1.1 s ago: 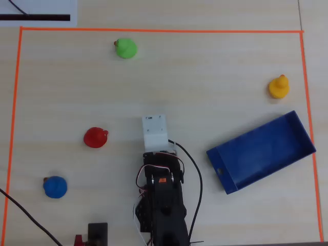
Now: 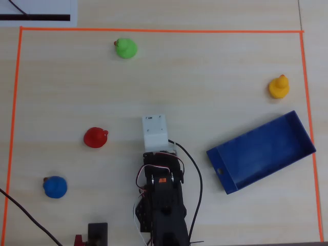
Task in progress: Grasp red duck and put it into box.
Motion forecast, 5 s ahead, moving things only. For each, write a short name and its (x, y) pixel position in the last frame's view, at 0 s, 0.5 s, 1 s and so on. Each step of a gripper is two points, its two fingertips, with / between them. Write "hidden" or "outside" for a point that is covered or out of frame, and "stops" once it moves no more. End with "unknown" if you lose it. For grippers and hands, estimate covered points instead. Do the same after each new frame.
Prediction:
red rubber duck: (95, 137) (95, 137) (95, 137) (95, 137) (95, 137) (95, 137) (95, 137) (98, 135) (109, 124) (173, 98) (269, 135)
gripper: (159, 154)/(152, 155) (159, 154)/(152, 155) (159, 154)/(152, 155) (156, 152)/(154, 153) (124, 130)/(114, 136) (107, 129)/(95, 137) (104, 129)/(91, 138) (108, 128)/(99, 134) (116, 125)/(112, 127) (186, 84)/(182, 83) (279, 153)/(276, 149)

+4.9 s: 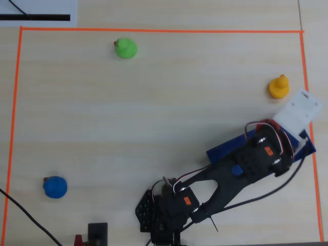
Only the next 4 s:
red rubber duck: (269, 131) (270, 152) (259, 150) hidden (261, 161) stops
gripper: (276, 137)/(273, 134) (275, 162)/(272, 158) (261, 156)/(258, 153) (268, 153)/(256, 140) (210, 107)/(210, 107) (162, 151)/(162, 151) (159, 153)/(159, 153) (159, 154)/(156, 154) (159, 154)/(156, 154)

